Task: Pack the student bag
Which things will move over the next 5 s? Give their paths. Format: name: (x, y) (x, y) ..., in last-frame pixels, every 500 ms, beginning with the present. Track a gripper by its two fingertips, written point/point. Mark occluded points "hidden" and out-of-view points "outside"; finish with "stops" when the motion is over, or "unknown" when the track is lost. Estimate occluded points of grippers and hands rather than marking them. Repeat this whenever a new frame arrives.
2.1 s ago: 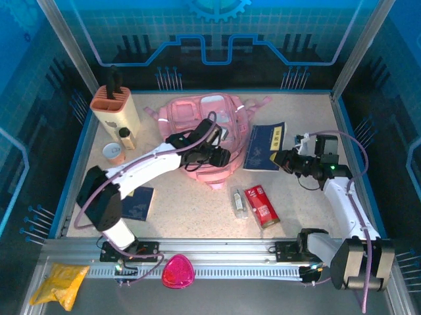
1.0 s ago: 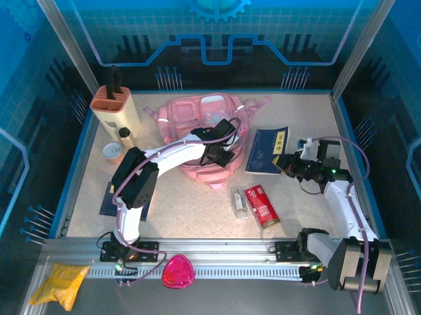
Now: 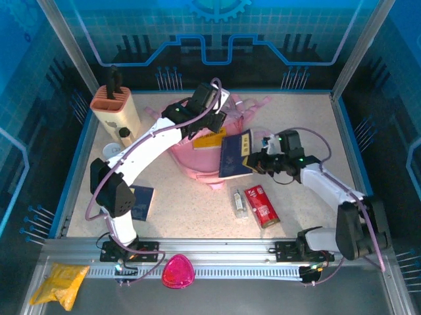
dark blue book with yellow label: (236, 154) (213, 137) (212, 136) (211, 134) (211, 131) (211, 130) hidden hidden hidden hidden hidden
dark blue book with yellow label: (127, 201) (127, 201) (127, 201) (127, 201) (127, 201) (127, 201) (127, 201) (127, 201) (127, 201) (135, 201) (144, 200)
robot's left gripper: (217, 116)/(217, 116) (216, 109)/(217, 109) (217, 109)/(217, 109) (217, 110)/(218, 110) (217, 112)/(217, 112) (215, 128)/(219, 129) (198, 147)/(215, 150) (151, 175)/(174, 169) (135, 201)/(156, 187) (150, 197)/(168, 187) (163, 197)/(182, 190)
robot's right gripper: (244, 163)/(245, 164) (220, 145)/(221, 146) (222, 145)/(231, 149) (218, 156)/(220, 157) (220, 154)/(226, 154) (224, 166)/(242, 161) (223, 175)/(241, 168) (206, 192)/(219, 181) (202, 194)/(216, 183) (204, 193)/(219, 182) (202, 183)/(218, 172)

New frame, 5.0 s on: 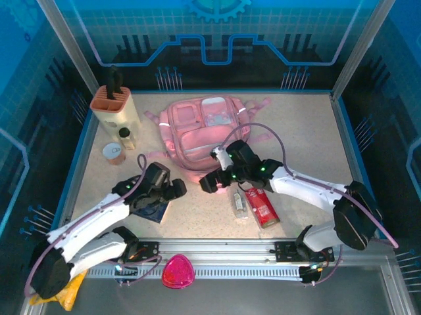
dark blue book with yellow label: (144, 200) (144, 200) (147, 199) (151, 197) (155, 196) (159, 195) (160, 194) (159, 193) (160, 188) (165, 176) (173, 163)
robot's left gripper: (163, 197)/(182, 189) (128, 201)/(141, 185) (127, 213)/(137, 195) (138, 205)/(145, 191) (139, 204)/(147, 192) (145, 202)/(153, 191) (146, 202)/(154, 191) (146, 202)/(153, 192) (146, 202)/(153, 192) (144, 199)/(154, 186) (145, 176)/(154, 162)
robot's right gripper: (202, 183)/(218, 172) (174, 190)/(188, 179) (158, 194)/(169, 185) (163, 195)/(171, 187) (170, 205)/(179, 197) (167, 195)/(177, 188) (166, 194)/(176, 187) (163, 189)/(172, 184) (164, 189)/(168, 187) (167, 185)/(167, 185) (187, 157)/(187, 157)

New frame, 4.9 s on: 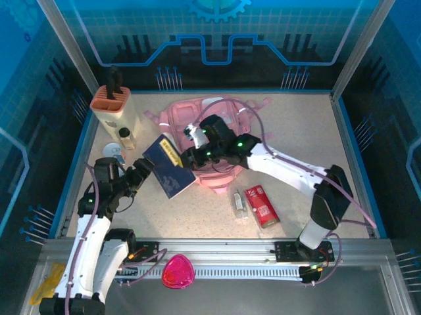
dark blue book with yellow label: (169, 166) (185, 154) (189, 151) (190, 147) (192, 142) (200, 142) (223, 143) (250, 152) (257, 156) stops
robot's left gripper: (142, 180)/(152, 166) (166, 164)/(173, 154) (178, 153)/(180, 150) (180, 144)/(181, 144) (181, 142)/(182, 141) (180, 147)/(183, 144) (182, 154)/(192, 151) (198, 157)/(211, 162) (209, 150)/(222, 160) (214, 151)/(216, 152) (207, 127)/(208, 127)
robot's right gripper: (180, 163)/(181, 163) (197, 151)/(197, 151) (204, 150)/(204, 150) (204, 150)/(213, 154) (202, 146)/(207, 151) (207, 151)/(208, 151) (234, 148)/(235, 148) (261, 161)/(262, 161) (266, 163)/(266, 163) stops

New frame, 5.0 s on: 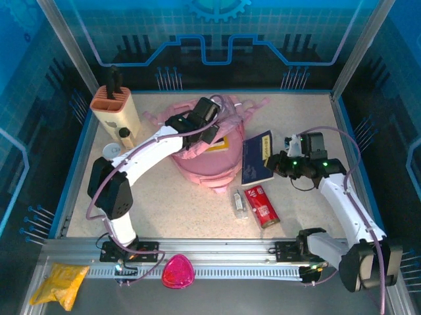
pink backpack: (205, 138) (201, 144) (199, 146) (199, 146) (199, 146) (199, 146) (199, 146) (199, 146) (199, 146) (197, 137) (200, 127)
dark blue book with yellow label: (258, 158) (216, 154) (205, 144) (204, 145) (204, 146) hidden hidden hidden hidden hidden hidden
robot's left gripper: (206, 126)/(207, 127) (202, 125)/(203, 125) (200, 124)/(201, 124) (200, 126)/(201, 126) (201, 127)/(202, 127) (202, 128)/(202, 128) (203, 148)/(210, 148) (169, 160)/(186, 155) (154, 166)/(164, 158) (167, 159)/(167, 159) (183, 158)/(183, 158)
robot's right gripper: (266, 164)/(267, 165) (226, 158)/(227, 158) (212, 148)/(216, 150) (218, 159)/(226, 160) (208, 171)/(209, 171) (212, 164)/(217, 164) (226, 175)/(235, 173) (219, 195)/(230, 192) (205, 201)/(215, 198) (211, 180)/(221, 179) (223, 145)/(236, 145)

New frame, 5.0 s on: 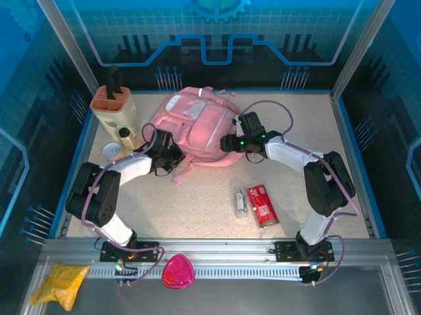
pink backpack: (200, 127) (206, 125) (210, 126) stops
robot's left gripper: (183, 158)/(183, 158) (191, 157)/(192, 157) (199, 159)/(199, 159) (202, 160)/(202, 160) (203, 161)/(204, 160) (203, 161)/(204, 160) (203, 161)/(204, 160) (204, 160)/(204, 160) (204, 160)/(204, 160) (204, 160)/(204, 160) (200, 160)/(200, 160)
robot's right gripper: (223, 145)/(236, 144) (217, 165)/(232, 160) (206, 176)/(215, 174) (208, 166)/(218, 166) (217, 164)/(225, 165) (211, 167)/(219, 166) (209, 166)/(217, 165) (211, 164)/(218, 163) (212, 164)/(216, 164) (214, 164)/(214, 164) (230, 166)/(230, 166)

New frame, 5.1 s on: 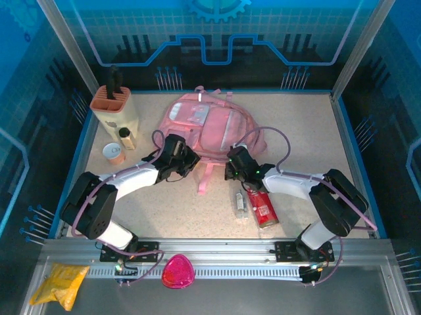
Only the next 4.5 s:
pink backpack: (211, 128) (210, 127) (210, 127) (215, 128) (218, 129) (218, 129) (215, 132) (209, 134) (204, 136) (204, 136)
robot's left gripper: (198, 160)/(198, 159) (197, 159)/(197, 159) (195, 159)/(195, 158) (192, 145)/(193, 144) (182, 154)/(189, 146) (201, 168)/(207, 159) (199, 159)/(199, 159) (175, 148)/(177, 146) (187, 172)/(196, 159) (194, 172)/(197, 166)
robot's right gripper: (231, 166)/(231, 166) (226, 164)/(228, 163) (234, 164)/(234, 164) (232, 169)/(232, 169) (217, 174)/(217, 174) (217, 175)/(217, 175) (230, 175)/(230, 175) (223, 170)/(223, 170) (216, 175)/(216, 175) (213, 176)/(213, 176)

